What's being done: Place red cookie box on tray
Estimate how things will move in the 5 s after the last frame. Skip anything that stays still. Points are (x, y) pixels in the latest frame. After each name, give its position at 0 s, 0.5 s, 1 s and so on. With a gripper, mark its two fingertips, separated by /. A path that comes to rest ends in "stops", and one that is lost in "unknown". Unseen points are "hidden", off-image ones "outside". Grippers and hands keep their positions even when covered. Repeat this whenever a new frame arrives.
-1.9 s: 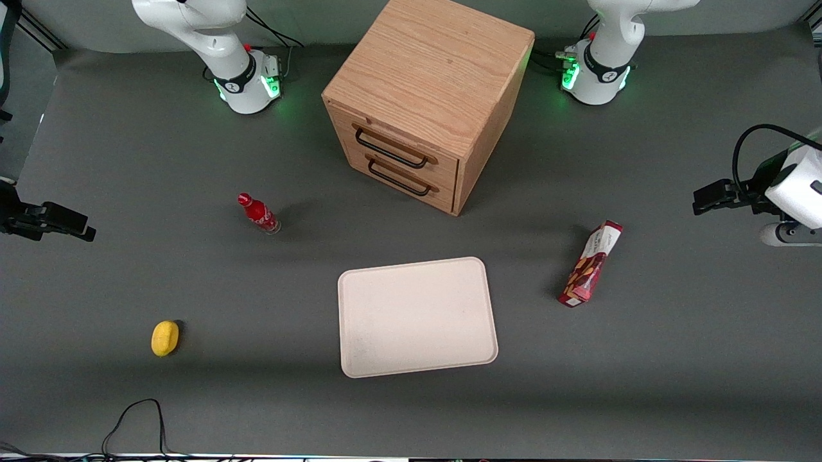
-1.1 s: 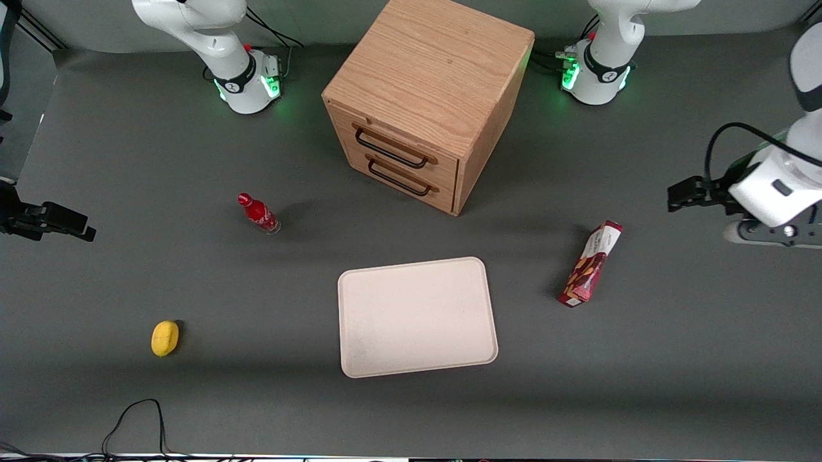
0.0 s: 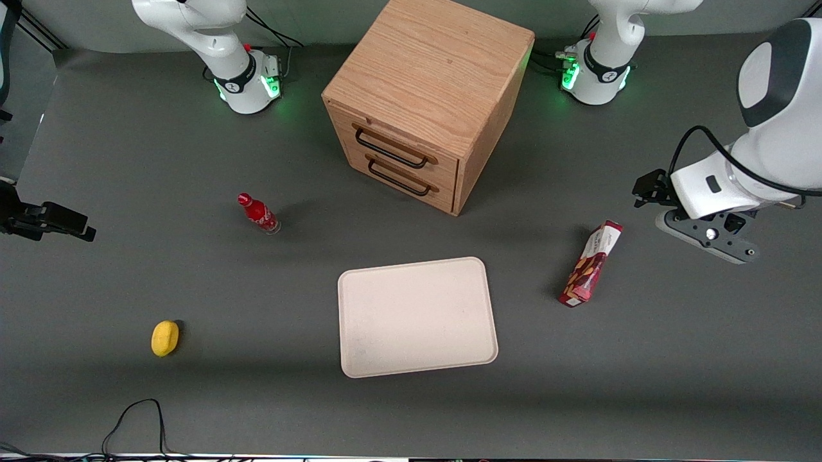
red cookie box: (591, 264) (591, 264) (591, 264) (591, 264) (591, 264) (591, 264) (591, 262) (593, 260) (626, 240) (659, 219) (649, 219)
gripper: (639, 203)/(687, 225) (636, 205)/(681, 230) (601, 228)/(639, 250) (583, 245)/(617, 265) (577, 253)/(610, 272) (576, 252)/(607, 269) (586, 257)/(596, 262) (591, 259)/(592, 259) (625, 243)/(627, 243) (681, 200)/(683, 200) (651, 223)/(652, 223)

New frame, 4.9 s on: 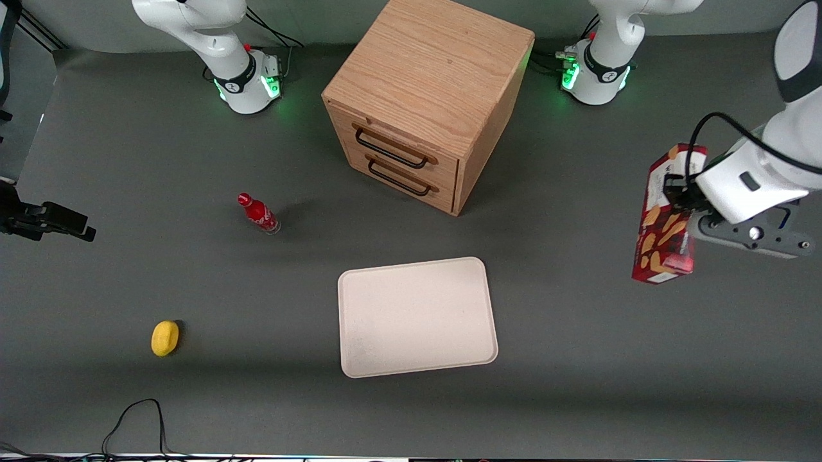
red cookie box: (669, 213) (590, 237) (518, 263) (488, 293) (479, 303) stops
gripper: (672, 211)/(674, 211) (557, 253)/(559, 253) (518, 258)/(519, 258) (485, 294)/(486, 294) (476, 302)/(477, 302) (474, 301)/(482, 300) (468, 296)/(505, 292) (495, 245)/(544, 240) (587, 223)/(639, 218) (676, 206)/(730, 203) (702, 213)/(755, 209)

